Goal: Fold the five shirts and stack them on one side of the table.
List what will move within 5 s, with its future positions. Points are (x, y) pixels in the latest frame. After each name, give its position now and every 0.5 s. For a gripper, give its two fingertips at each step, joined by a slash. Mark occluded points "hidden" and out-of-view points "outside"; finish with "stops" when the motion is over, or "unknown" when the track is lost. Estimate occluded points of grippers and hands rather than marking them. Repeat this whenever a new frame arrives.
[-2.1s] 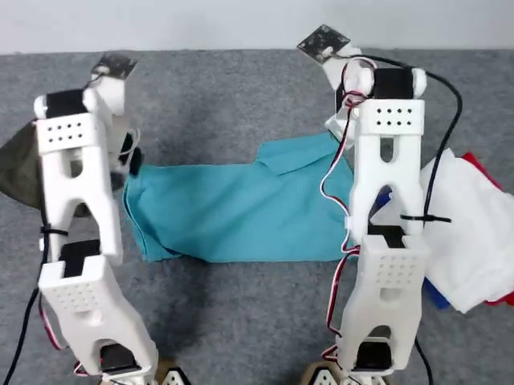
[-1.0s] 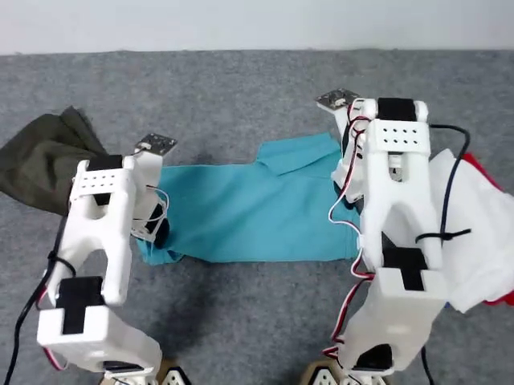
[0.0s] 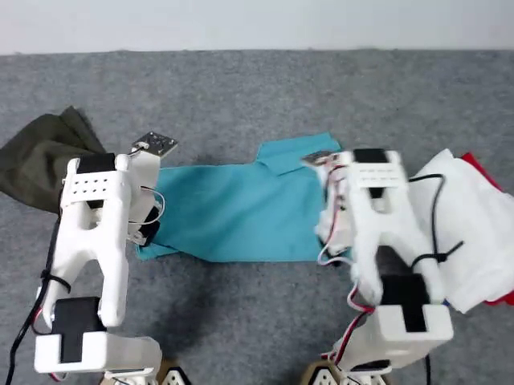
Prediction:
teal shirt: (253, 208) (253, 208) (253, 208) (256, 213) (262, 225) (263, 229) stops
left gripper: (141, 247)/(147, 245) (141, 249)/(146, 247) (141, 249)/(146, 247) (142, 254)/(147, 253) (145, 269)/(151, 270) (141, 264)/(147, 265) (100, 244)/(118, 252) (170, 249)/(178, 253) (184, 249)/(190, 253) stops
right gripper: (337, 262)/(355, 258) (323, 267)/(343, 261) (320, 269)/(337, 263) (346, 267)/(354, 266) (373, 278)/(381, 278) (375, 286)/(382, 283) (381, 278)/(396, 278) (362, 212)/(377, 207) (356, 189)/(364, 175) (351, 183)/(357, 167) (352, 179)/(359, 166)

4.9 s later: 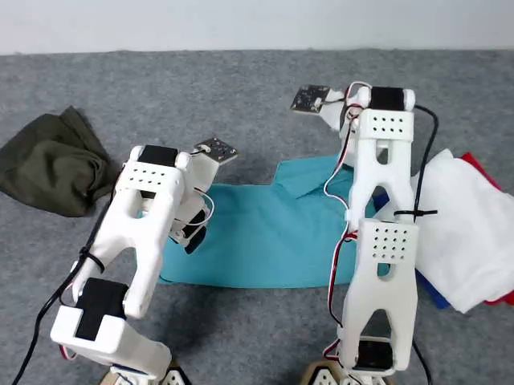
right gripper: (353, 176)/(360, 163) (347, 192)/(354, 180) (343, 191)/(349, 183) (339, 191)/(345, 186) (337, 191)/(342, 187) (324, 192)/(330, 188) (299, 196)/(305, 192) (289, 197)/(296, 193) (292, 202)/(299, 197) (291, 194)/(297, 190) (275, 213)/(281, 209)

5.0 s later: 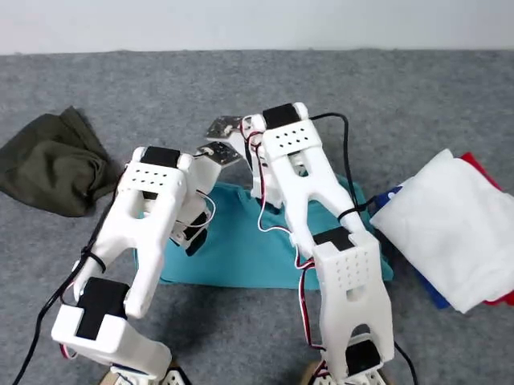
teal shirt: (261, 231) (263, 231) (263, 231) (263, 231) (264, 232) (264, 236) (263, 237) (262, 236) (262, 236) (261, 239) (259, 252)
left gripper: (184, 252)/(190, 256) (184, 251)/(190, 255) (156, 262)/(170, 270) (155, 264)/(169, 272) (155, 264)/(169, 273) (155, 264)/(169, 273) (150, 260)/(165, 268) (145, 262)/(157, 268) (143, 269)/(152, 272) (141, 277)/(147, 277) (137, 288)/(143, 290)
right gripper: (275, 213)/(281, 209) (299, 193)/(310, 188) (337, 173)/(353, 168) (327, 179)/(342, 172) (331, 176)/(340, 171) (336, 201)/(342, 198) (340, 231)/(347, 227) (345, 248)/(353, 244) (348, 263)/(358, 259) (349, 280)/(360, 275) (345, 298)/(356, 293)

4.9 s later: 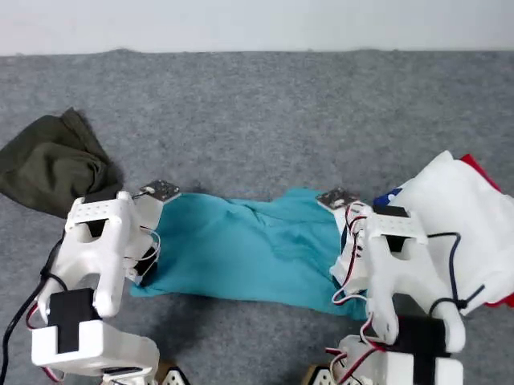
teal shirt: (259, 249) (260, 260) (259, 257) (259, 256) (259, 257) (259, 257) (259, 257) (259, 257) (259, 257) (259, 257) (257, 261)
left gripper: (137, 285)/(143, 286) (136, 301)/(142, 303) (121, 270)/(127, 272) (123, 268)/(129, 270) (128, 275)/(134, 278) (128, 275)/(134, 278) (128, 275)/(134, 278) (129, 277)/(134, 279) stops
right gripper: (344, 295)/(355, 290) (351, 310)/(362, 305) (354, 294)/(367, 288) (356, 255)/(370, 249) (334, 201)/(349, 194) (329, 193)/(345, 187) (331, 193)/(344, 188) (331, 197)/(342, 192) (331, 201)/(339, 197) (331, 205)/(337, 201) (335, 240)/(342, 235)

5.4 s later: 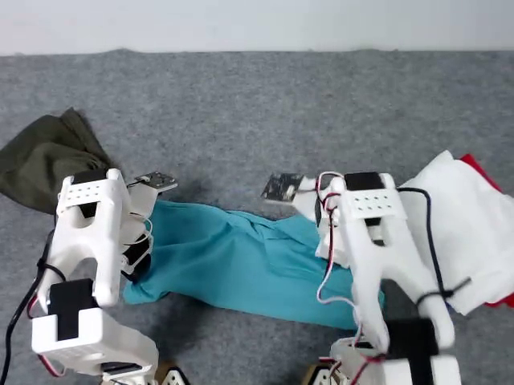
left gripper: (129, 280)/(135, 282) (130, 284)/(136, 287) (132, 291)/(138, 293) (131, 287)/(137, 289) (129, 275)/(134, 277) (126, 262)/(131, 265) (127, 272)/(133, 275) (128, 284)/(134, 287) stops
right gripper: (338, 268)/(346, 263) (318, 240)/(332, 231) (303, 230)/(316, 221) (309, 240)/(320, 232) (325, 264)/(334, 257) (341, 287)/(348, 282) (351, 280)/(361, 273) (338, 254)/(352, 245) (303, 224)/(318, 215) (290, 216)/(303, 208) (289, 211)/(298, 206)

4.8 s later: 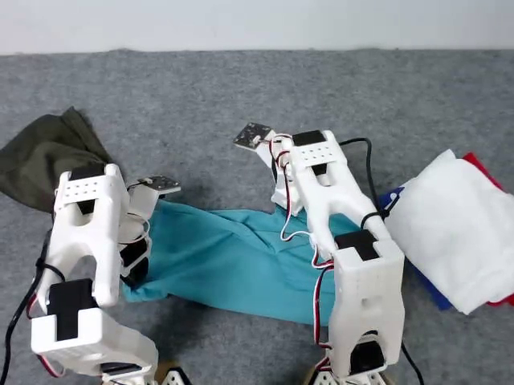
left gripper: (128, 286)/(134, 288) (128, 286)/(134, 288) (128, 286)/(134, 288) (128, 286)/(134, 288) (128, 286)/(134, 288) (127, 271)/(132, 273) (124, 258)/(130, 260) (124, 255)/(129, 257) (123, 256)/(133, 261) (131, 252)/(147, 259) (141, 246)/(163, 253)
right gripper: (288, 216)/(300, 209) (289, 207)/(296, 203) (289, 224)/(296, 219) (287, 247)/(295, 242) (281, 265)/(292, 259) (311, 255)/(325, 246) (323, 270)/(337, 262) (336, 298)/(351, 290) (332, 292)/(347, 284) (337, 294)/(352, 285) (348, 293)/(362, 284)

